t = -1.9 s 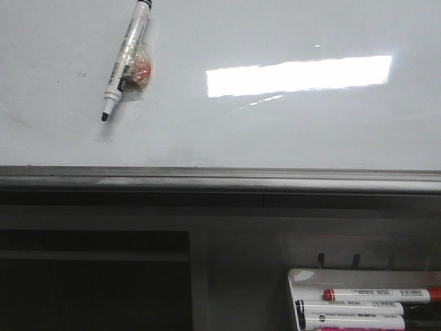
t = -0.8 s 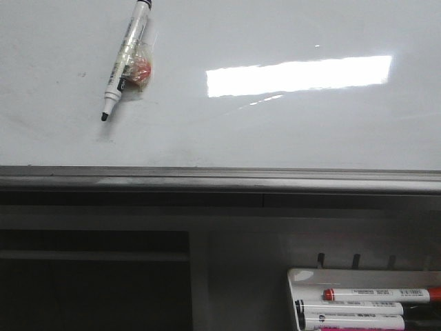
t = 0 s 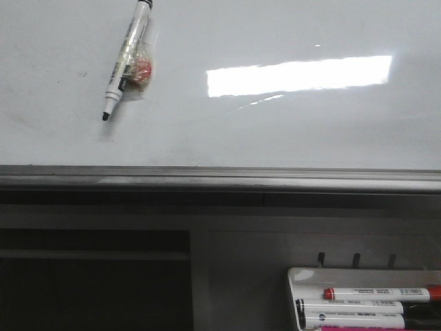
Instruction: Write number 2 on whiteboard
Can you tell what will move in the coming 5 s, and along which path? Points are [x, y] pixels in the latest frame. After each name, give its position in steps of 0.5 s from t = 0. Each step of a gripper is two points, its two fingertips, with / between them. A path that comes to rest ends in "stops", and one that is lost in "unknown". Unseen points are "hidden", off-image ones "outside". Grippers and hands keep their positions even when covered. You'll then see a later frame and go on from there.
black-tipped marker with taped red magnet: [127, 59] [127, 59] [130, 59] [117, 41] [103, 22] [85, 7] [46, 6] hidden [248, 8] [276, 14] [332, 48]
black robot gripper: outside [95, 52]/[58, 66] [143, 95]/[118, 94] [121, 81]/[96, 77] [98, 67]/[73, 60] [80, 55]/[55, 47] outside outside outside outside outside

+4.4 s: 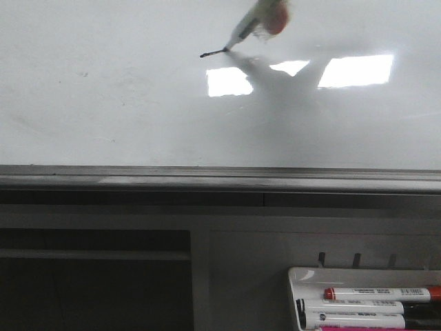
black-tipped marker with taped red magnet: [265, 8] [321, 41] [376, 75] [432, 109] hidden hidden hidden hidden hidden hidden hidden

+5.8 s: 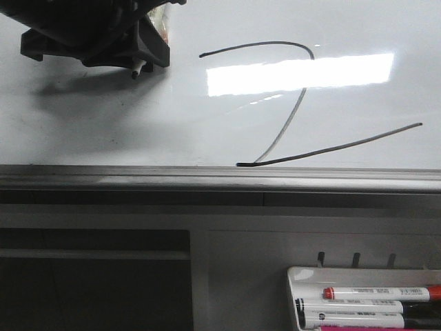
black-tipped marker with taped red magnet: [149, 22] [148, 23] [145, 31] [145, 37] stops
black robot gripper: [167, 59]/[146, 66] [167, 61]/[146, 67] [184, 56]/[145, 70] [196, 52]/[141, 72] outside outside outside outside outside outside outside

